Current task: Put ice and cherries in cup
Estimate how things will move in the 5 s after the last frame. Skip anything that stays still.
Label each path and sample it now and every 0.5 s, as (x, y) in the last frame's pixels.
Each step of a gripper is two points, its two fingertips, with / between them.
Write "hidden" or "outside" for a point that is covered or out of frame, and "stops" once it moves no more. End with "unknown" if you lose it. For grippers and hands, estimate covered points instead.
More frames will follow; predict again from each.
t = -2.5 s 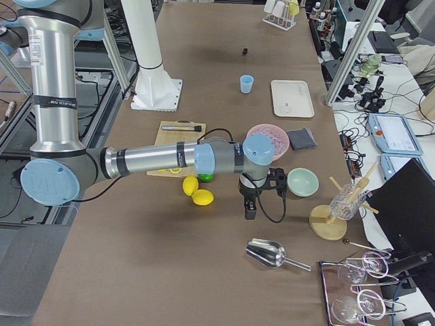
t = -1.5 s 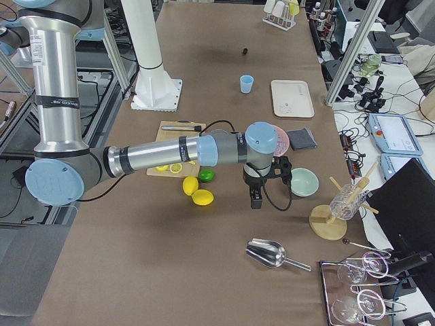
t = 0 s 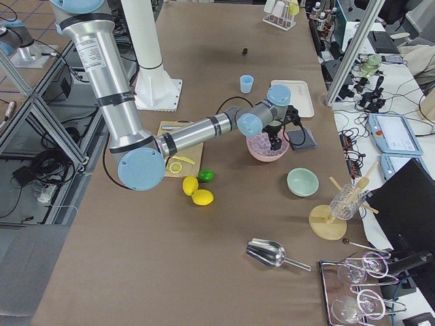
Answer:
robot's right gripper: (263, 132)/(271, 147) (263, 132)/(271, 146) (263, 134)/(271, 147) (263, 138)/(270, 151) (264, 141)/(269, 151) (265, 144)/(268, 148) (266, 144)/(268, 147) (266, 143)/(271, 151) stops

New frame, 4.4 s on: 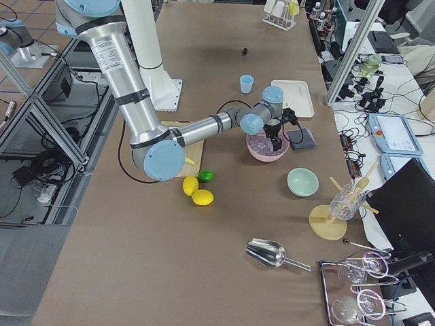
clear ice cube: (275, 149) (275, 149) (275, 149) (276, 147) (273, 133) (263, 105) (253, 76) (250, 77) (248, 78) (246, 79) hidden
robot's left gripper: outside/(258, 1) outside/(258, 1) outside/(258, 1) outside/(258, 1) outside/(258, 2) outside/(260, 3) (265, 4)/(261, 10) stops
robot's right gripper: (268, 138)/(275, 150) (267, 140)/(274, 151) (268, 141)/(274, 151) (270, 143)/(273, 149) (273, 134)/(277, 140) (268, 104)/(271, 110) (253, 71)/(255, 77) (248, 68)/(249, 73) (246, 72)/(247, 77) (245, 74)/(246, 79) (244, 70)/(247, 80)

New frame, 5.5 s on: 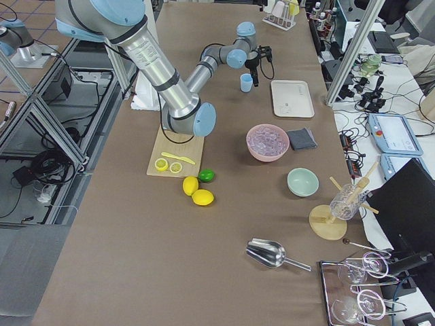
clear ice cube: (264, 146) (264, 146) (264, 146) (264, 146) (264, 146) (264, 146) (264, 146) (262, 128) (259, 101) (254, 80) (248, 72)
robot's left gripper: (266, 7)/(261, 12) (265, 7)/(260, 12) (265, 7)/(260, 12) (265, 7)/(260, 12) (264, 7)/(260, 12) (264, 7)/(260, 12) (264, 7)/(259, 12) (263, 7)/(258, 12) (265, 8)/(260, 13) (264, 17)/(259, 21) (264, 20)/(258, 24)
robot's right gripper: (254, 76)/(257, 87) (265, 112)/(273, 124) (264, 129)/(274, 141) (259, 136)/(268, 147) (257, 139)/(266, 149) (258, 143)/(264, 150) (259, 144)/(263, 148) (261, 136)/(264, 139) (262, 101)/(264, 105) (251, 74)/(252, 77) (248, 69)/(249, 73)

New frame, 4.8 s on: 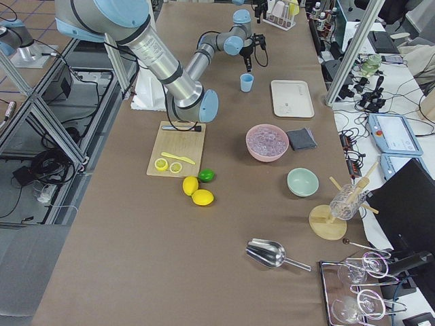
robot's left gripper: (264, 20)/(258, 24) (264, 20)/(258, 24) (263, 20)/(257, 24) (262, 20)/(257, 24) (254, 27)/(249, 31) (247, 41)/(242, 46) (246, 47)/(241, 53) (247, 48)/(242, 54) (247, 50)/(244, 54) (246, 51)/(245, 53) (250, 50)/(249, 53)
robot's right gripper: (248, 68)/(249, 72) (246, 71)/(247, 74) (246, 73)/(246, 76) (245, 74)/(246, 78) (255, 67)/(257, 77) (262, 89)/(267, 101) (255, 118)/(263, 134) (247, 134)/(256, 152) (245, 137)/(254, 155) stops

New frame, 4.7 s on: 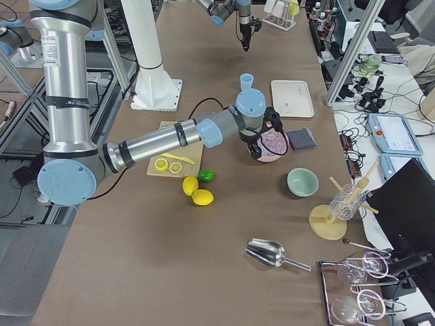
dark red cherries: (246, 49) (248, 58) (250, 67) (251, 73) (249, 76) (247, 79) hidden hidden hidden hidden hidden
robot's left gripper: (246, 49)/(245, 51) (250, 54)/(250, 56) (250, 70)/(249, 72) (248, 76)/(248, 79) (245, 79)/(245, 82) (247, 76)/(246, 81) (259, 53)/(258, 60) (265, 13)/(262, 19) outside outside outside
robot's right gripper: (245, 137)/(254, 155) (245, 139)/(254, 157) (242, 144)/(251, 162) (238, 148)/(247, 166) (233, 152)/(242, 170) (232, 153)/(241, 172) (232, 154)/(241, 172) (230, 155)/(239, 175) (229, 159)/(237, 179) (230, 162)/(238, 182) (233, 167)/(241, 187)

